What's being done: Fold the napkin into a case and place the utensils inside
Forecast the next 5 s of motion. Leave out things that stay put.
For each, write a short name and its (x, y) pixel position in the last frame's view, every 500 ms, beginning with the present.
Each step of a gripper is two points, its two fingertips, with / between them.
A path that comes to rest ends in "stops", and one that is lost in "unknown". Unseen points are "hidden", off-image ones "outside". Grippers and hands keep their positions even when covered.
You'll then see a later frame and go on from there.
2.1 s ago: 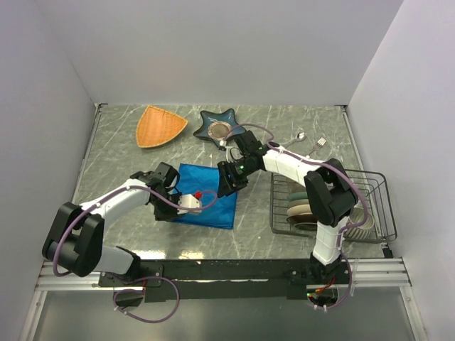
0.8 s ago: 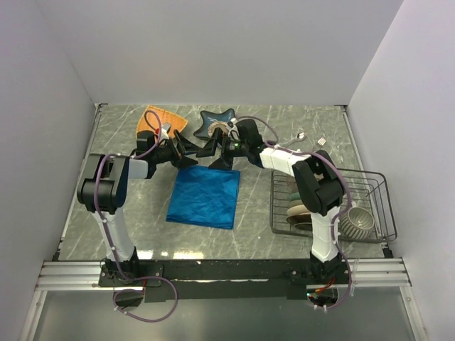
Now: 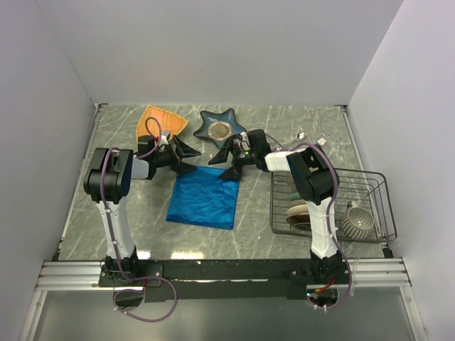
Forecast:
blue cloth napkin: (204, 196) (204, 196) (204, 196) (202, 195) (202, 195) (201, 195) (199, 199) (196, 202) stops
robot's left gripper: (195, 167)/(200, 154) (186, 170)/(192, 165) (185, 214)/(192, 201) (176, 204)/(183, 191) (178, 190)/(180, 195) (176, 225)/(176, 227) (167, 218)/(167, 219) (155, 196)/(158, 203) (188, 218)/(187, 226) (189, 234)/(187, 242) (190, 233)/(188, 240)
robot's right gripper: (210, 164)/(219, 177) (209, 164)/(220, 176) (208, 165)/(219, 177) (206, 167)/(218, 177) (203, 155)/(218, 157) (215, 168)/(232, 164) (219, 178)/(235, 174) (220, 202)/(236, 199) (224, 189)/(241, 187) stops

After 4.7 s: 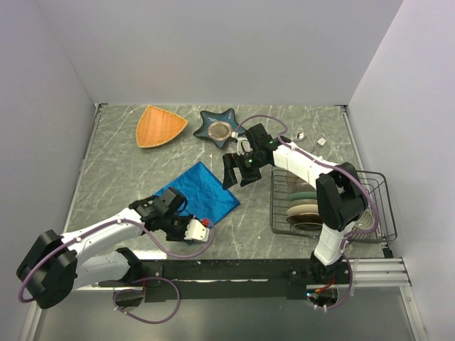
robot's left gripper: (190, 233)/(188, 240) (190, 233)/(188, 241) (188, 239)/(188, 239) (192, 230)/(191, 232) (193, 235)/(191, 242) (193, 236)/(191, 243) (192, 238)/(192, 238) (191, 214)/(191, 214) (192, 176)/(192, 176) (197, 164)/(197, 164) (197, 165)/(197, 165)

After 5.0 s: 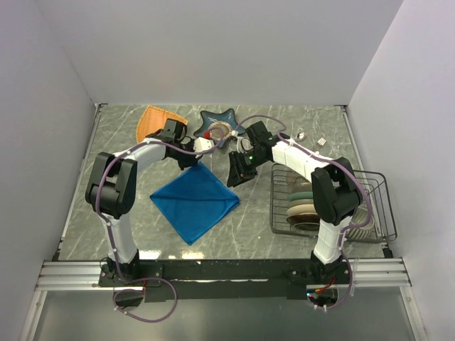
robot's left gripper: (197, 165)/(197, 165) (199, 163)/(199, 164) (173, 139)/(183, 149) (181, 193)/(188, 187) (178, 195)/(184, 186) (176, 197)/(180, 187) (176, 190)/(180, 183) (176, 194)/(179, 185) (175, 187)/(180, 181) (166, 178)/(174, 177) (155, 172)/(165, 174)
robot's right gripper: (228, 185)/(233, 185) (230, 191)/(234, 191) (216, 187)/(224, 186) (189, 193)/(200, 195) (197, 198)/(208, 202) (200, 200)/(211, 205) (209, 193)/(215, 196) (217, 202)/(221, 204) (212, 217)/(217, 217) (217, 190)/(222, 189) (221, 200)/(234, 197)

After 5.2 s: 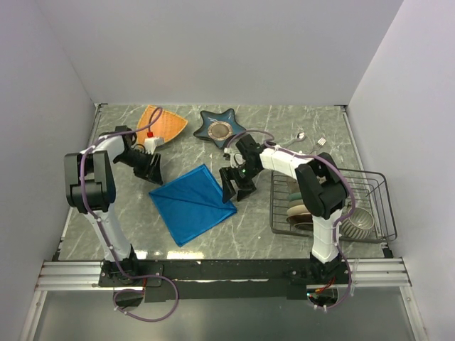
blue cloth napkin: (193, 204) (199, 209) (201, 212) (201, 212) (201, 212) (201, 212) (201, 213) (201, 211) (197, 208) (194, 207) (193, 196)
robot's left gripper: (157, 182)/(163, 183) (162, 211)/(166, 215) (167, 158)/(172, 166) (190, 164)/(192, 173) (192, 170)/(192, 175) (193, 172)/(194, 176) (194, 176)/(194, 176) (192, 172)/(192, 172) (190, 170)/(190, 170) (188, 168)/(188, 168) (183, 166)/(183, 166)
robot's right gripper: (224, 202)/(238, 199) (227, 196)/(241, 194) (232, 195)/(242, 193) (234, 193)/(244, 191) (235, 193)/(245, 191) (235, 193)/(244, 191) (233, 194)/(246, 191) (233, 194)/(243, 191) (231, 197)/(237, 195) (232, 199)/(233, 198) (231, 193)/(231, 193)

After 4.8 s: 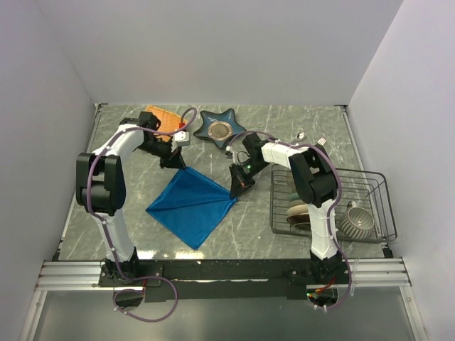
blue cloth napkin: (192, 207) (195, 183) (200, 152) (194, 186) (191, 192) (189, 196) (192, 196) (192, 197) (195, 196) stops
robot's left gripper: (185, 168)/(185, 168) (176, 151)/(176, 151) (171, 148)/(171, 148) (173, 212)/(173, 212) (171, 222)/(169, 230) (163, 209)/(163, 218) (176, 218)/(175, 228) (184, 226)/(184, 229) (180, 214)/(179, 226) (176, 217)/(176, 220) (175, 225)/(174, 235)
robot's right gripper: (231, 198)/(231, 198) (230, 166)/(230, 166) (230, 146)/(230, 146) (229, 203)/(229, 203) (223, 206)/(223, 206) (222, 216)/(224, 198) (226, 210)/(233, 203) (230, 216)/(231, 216) (227, 212)/(235, 207) (221, 207)/(223, 206) (227, 214)/(230, 213)

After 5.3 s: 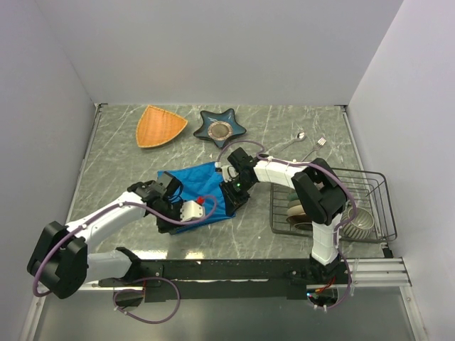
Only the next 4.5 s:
robot's left gripper: (174, 223)/(174, 232) (158, 169)/(165, 173) (149, 179)/(160, 177) (155, 181)/(163, 177) (162, 180)/(163, 180) (159, 181)/(165, 177) (158, 181)/(165, 177) (158, 181)/(165, 176) (151, 186)/(158, 177) (152, 184)/(157, 176)
robot's right gripper: (227, 214)/(230, 213) (218, 191)/(226, 186) (226, 202)/(232, 195) (231, 208)/(237, 200) (226, 206)/(232, 197) (184, 227)/(184, 215) (181, 232)/(180, 221) (183, 231)/(182, 225) (183, 229)/(183, 229) (186, 227)/(186, 227)

